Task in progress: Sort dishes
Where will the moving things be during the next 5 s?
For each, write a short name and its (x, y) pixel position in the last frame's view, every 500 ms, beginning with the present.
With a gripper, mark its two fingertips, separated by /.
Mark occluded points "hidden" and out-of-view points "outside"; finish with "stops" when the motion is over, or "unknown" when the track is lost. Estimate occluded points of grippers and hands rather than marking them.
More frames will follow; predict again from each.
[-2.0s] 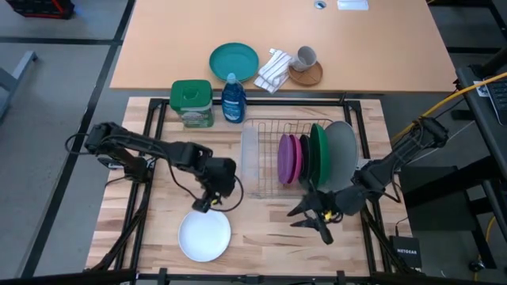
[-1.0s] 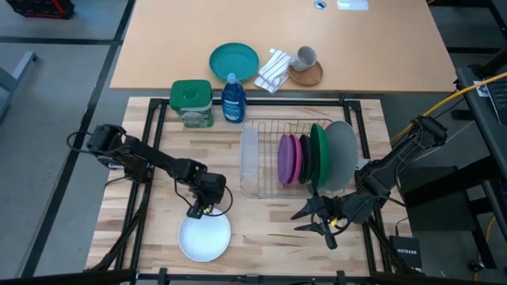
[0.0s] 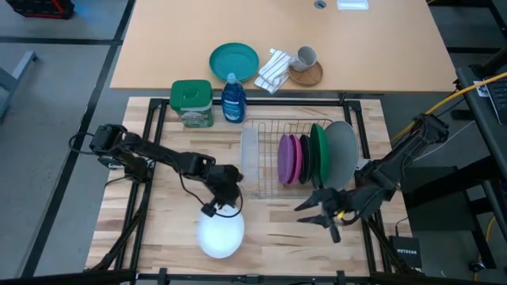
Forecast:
white plate: (220, 230) (242, 222) (254, 210) (262, 200) (273, 189) (278, 176) (276, 165) (275, 157) stops
dark green plate: (319, 156) (319, 156) (319, 156) (319, 156) (319, 156) (315, 157) (308, 158) (303, 158) stops
robot's left gripper: (233, 207)/(233, 207) (255, 194)/(255, 194) (267, 181)/(267, 181) (271, 172)/(271, 172) (277, 161)/(277, 161) (283, 144)/(283, 144) (277, 135)/(277, 135) (276, 138)/(276, 138) (280, 143)/(280, 143) stops
robot's right gripper: (297, 221)/(294, 211) (315, 219)/(310, 209) (324, 213)/(319, 204) (338, 204)/(332, 195) (329, 207)/(321, 199) (327, 208)/(320, 201) (322, 206)/(316, 199) (325, 203)/(319, 195) (331, 203)/(323, 195) stops

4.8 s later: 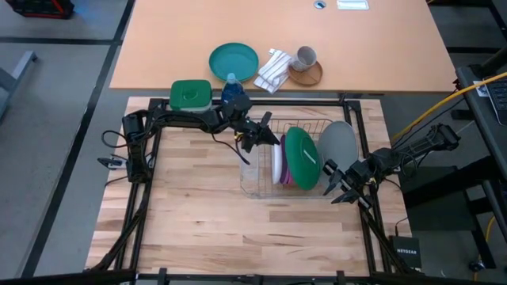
robot's left gripper: (280, 144)/(280, 145) (278, 147)/(278, 147) (281, 146)/(277, 151) (283, 146)/(280, 151) (282, 142)/(279, 148) (280, 137)/(277, 144) (282, 137)/(279, 143) (284, 144)/(282, 150) (286, 150)/(283, 156) stops
robot's right gripper: (332, 202)/(325, 194) (332, 202)/(325, 194) (333, 202)/(325, 194) (333, 201)/(326, 194) (333, 201)/(326, 194) (343, 204)/(334, 197) (347, 210)/(337, 203) (338, 202)/(330, 194) (338, 189)/(331, 181) (330, 163)/(328, 154) (330, 163)/(328, 154)

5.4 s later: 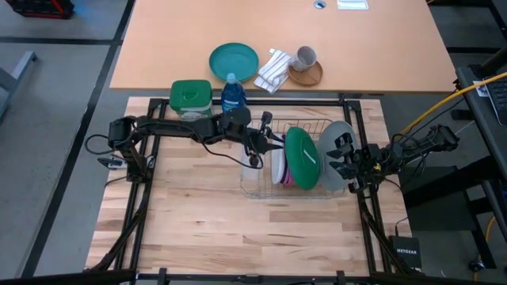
dark green plate: (303, 158) (303, 158) (303, 158) (305, 158) (308, 157) (314, 156) (316, 156) stops
robot's left gripper: (285, 143)/(284, 147) (280, 134)/(280, 134) (284, 138)/(284, 138) (285, 142)/(285, 142) (294, 143)/(294, 143) (310, 145)/(310, 145) (315, 145)/(315, 145) (309, 148)/(309, 148) (287, 136)/(287, 136) (259, 138)/(259, 138) (228, 147)/(228, 147)
robot's right gripper: (331, 163)/(328, 154) (331, 163)/(328, 154) (331, 163)/(328, 154) (330, 163)/(328, 154) (330, 163)/(327, 154) (329, 164)/(326, 155) (327, 165)/(324, 156) (327, 165)/(325, 156) (337, 178)/(331, 169) (342, 181)/(336, 172) (341, 182)/(336, 173)

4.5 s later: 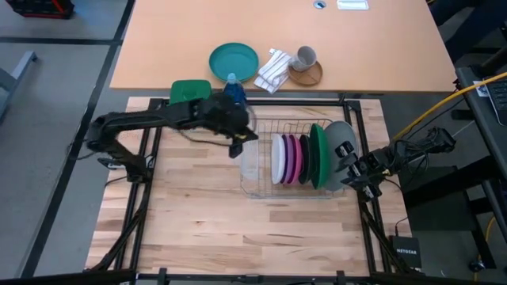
robot's left gripper: (259, 138)/(259, 138) (228, 147)/(228, 147) (213, 144)/(213, 144) (211, 143)/(211, 143) (205, 134)/(205, 134) (198, 134)/(198, 134) (186, 136)/(186, 136) (191, 140)/(191, 140) (194, 143)/(194, 144) stops
robot's right gripper: (342, 181)/(336, 172) (341, 182)/(336, 173) (330, 168)/(327, 160) (329, 177)/(325, 168) (340, 176)/(336, 167) (341, 175)/(336, 166) (339, 169)/(335, 160) stops

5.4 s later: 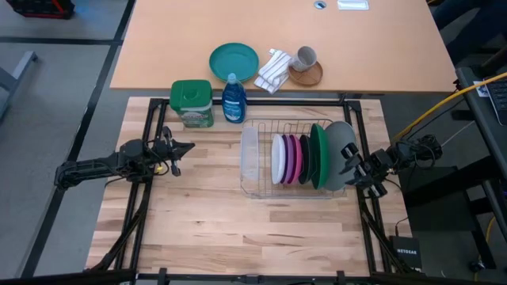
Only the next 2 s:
robot's right gripper: (346, 183)/(340, 174) (345, 184)/(340, 175) (342, 180)/(337, 171) (335, 178)/(331, 170) (335, 178)/(331, 170)

